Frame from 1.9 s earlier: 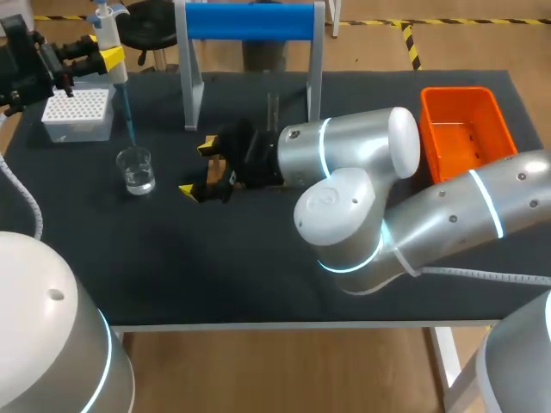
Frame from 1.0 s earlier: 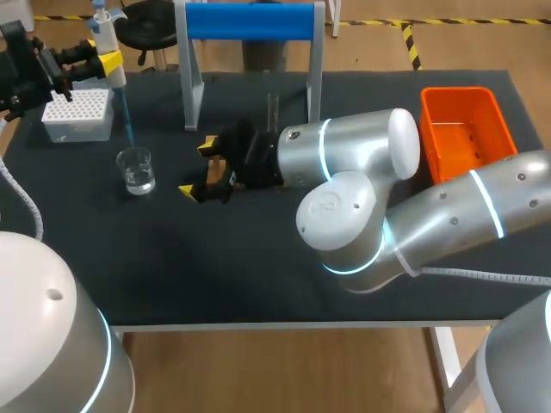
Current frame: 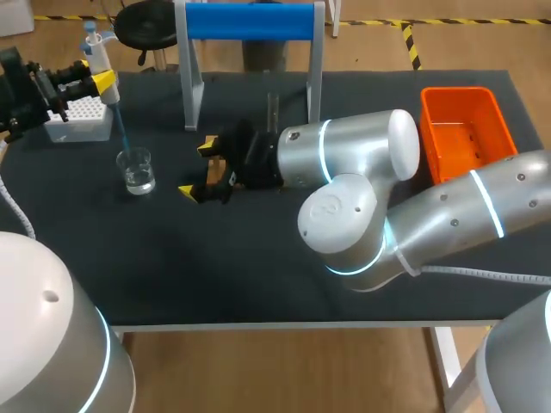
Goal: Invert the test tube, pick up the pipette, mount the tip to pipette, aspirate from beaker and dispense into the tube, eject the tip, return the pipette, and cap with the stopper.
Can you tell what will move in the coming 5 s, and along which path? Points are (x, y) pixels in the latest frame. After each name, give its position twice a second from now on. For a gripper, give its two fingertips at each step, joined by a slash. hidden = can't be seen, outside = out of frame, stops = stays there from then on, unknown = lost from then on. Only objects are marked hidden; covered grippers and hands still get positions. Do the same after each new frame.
white pipette with blue tip: (109, 91) (113, 99) (116, 104) (118, 110) (121, 114) stops
robot's left gripper: (108, 64)/(113, 72) (112, 71)/(117, 78) (116, 76)/(120, 84) (118, 83)/(123, 91) (121, 89)/(125, 96) stops
robot's right gripper: (180, 189)/(196, 155) (180, 189)/(196, 155) (180, 190)/(196, 155) (180, 190)/(196, 155) (180, 190)/(196, 155) (180, 190)/(196, 155) (180, 190)/(196, 155) (181, 188)/(198, 154) (181, 161)/(197, 123) (175, 129)/(186, 89) (161, 106)/(166, 66)

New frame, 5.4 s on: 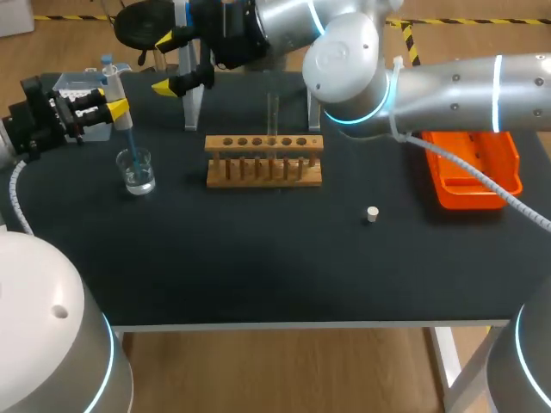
robot's right gripper: (153, 90)/(155, 53) (148, 67)/(148, 57) (136, 55)/(136, 55) (122, 49)/(122, 49) (109, 46)/(109, 45) (97, 47)/(97, 47) (93, 47)/(93, 47) (92, 50)/(92, 50) (94, 56)/(94, 56) (94, 63)/(94, 63) (95, 62)/(95, 62)

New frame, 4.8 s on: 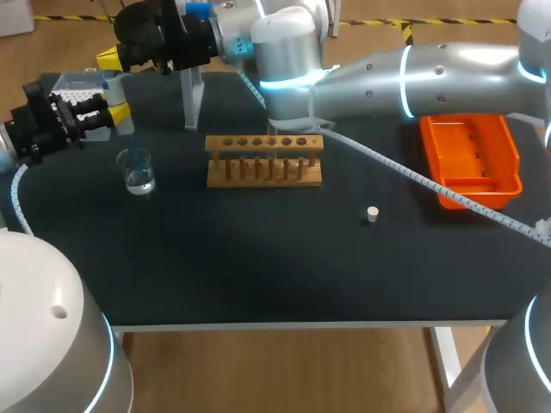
robot's right gripper: (96, 64)/(96, 64) (95, 55)/(94, 47) (111, 55)/(108, 28) (146, 56)/(145, 25) (195, 63)/(196, 32) (236, 70)/(238, 40) (259, 85)/(261, 55) (272, 102)/(270, 71) (275, 113)/(271, 81) (272, 121)/(269, 91) (266, 131)/(262, 101)

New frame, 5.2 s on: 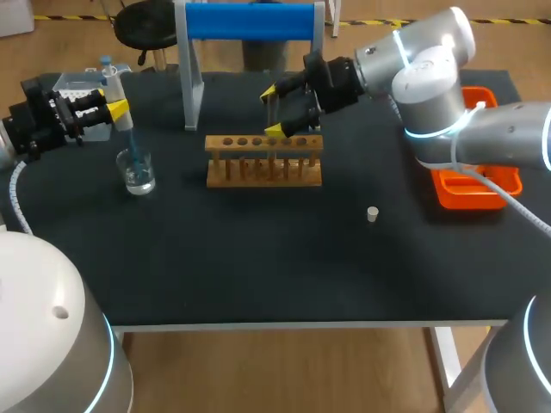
white pipette with blue tip: (121, 118) (121, 118) (121, 118) (121, 118) (121, 118) (121, 118) (121, 118) (121, 118) (121, 118) (120, 105) (129, 70)
robot's left gripper: (122, 94)/(126, 100) (122, 94)/(126, 100) (122, 94)/(126, 100) (122, 94)/(126, 100) (122, 94)/(126, 100) (122, 94)/(126, 100) (122, 94)/(126, 100) (122, 94)/(126, 100) (122, 94)/(126, 100) (121, 85)/(125, 92) (128, 45)/(132, 53)
robot's right gripper: (263, 133)/(259, 103) (259, 134)/(256, 104) (259, 134)/(256, 105) (258, 134)/(256, 104) (256, 137)/(254, 106) stops

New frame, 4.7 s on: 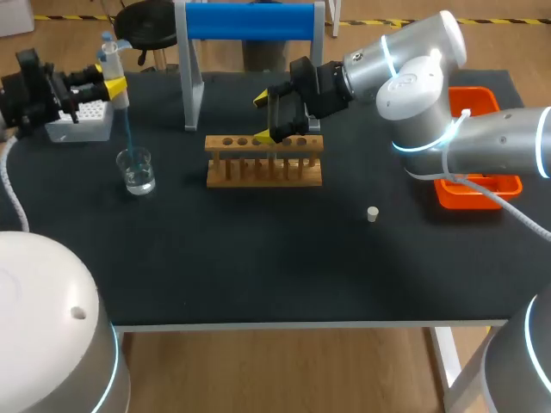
white pipette with blue tip: (119, 97) (136, 52) (188, 22) (236, 8) (261, 4) (262, 3) (262, 3) (262, 3) (262, 6) (266, 10) (269, 14)
robot's left gripper: (120, 72)/(125, 79) (140, 24)/(144, 32) outside outside outside outside outside outside outside outside outside

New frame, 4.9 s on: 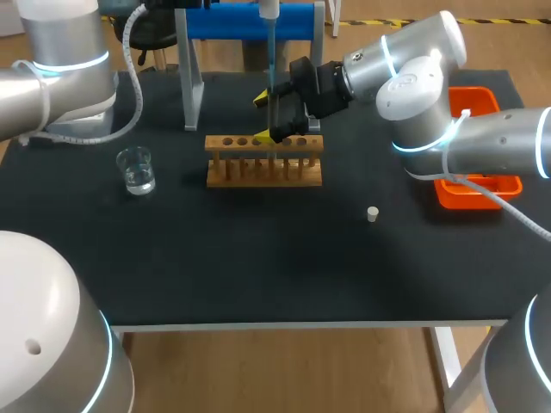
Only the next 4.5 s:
white pipette with blue tip: (269, 14) (269, 16) (269, 18) (268, 22) (268, 24) (267, 23) (268, 25) stops
robot's left gripper: outside outside outside outside outside outside outside outside stops

